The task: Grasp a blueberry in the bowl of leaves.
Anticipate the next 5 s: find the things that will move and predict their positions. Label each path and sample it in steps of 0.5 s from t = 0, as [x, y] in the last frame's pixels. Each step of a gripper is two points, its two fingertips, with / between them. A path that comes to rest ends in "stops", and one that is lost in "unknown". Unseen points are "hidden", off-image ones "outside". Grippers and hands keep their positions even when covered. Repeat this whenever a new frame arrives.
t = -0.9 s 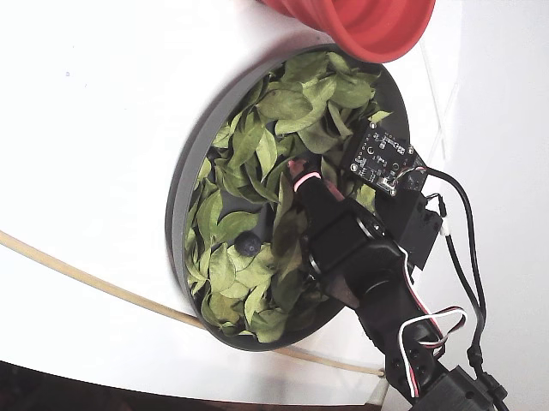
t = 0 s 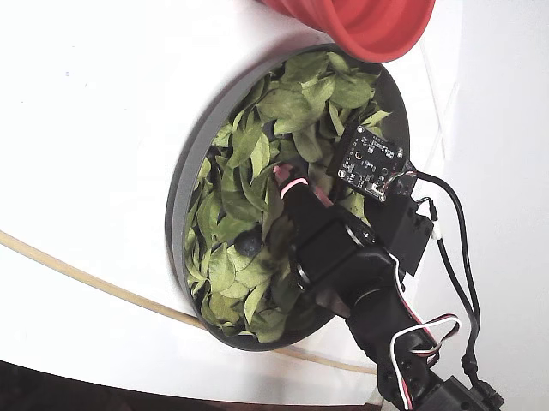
gripper: [294, 196]/[285, 189] [301, 194]/[292, 186] [306, 197]/[297, 189] [315, 204]/[306, 196] [303, 227]/[293, 219] [278, 255]/[268, 248] [272, 258]/[261, 252] [272, 254]/[262, 247] [260, 260]/[249, 253] [259, 247]/[248, 240] [253, 249]/[242, 242]

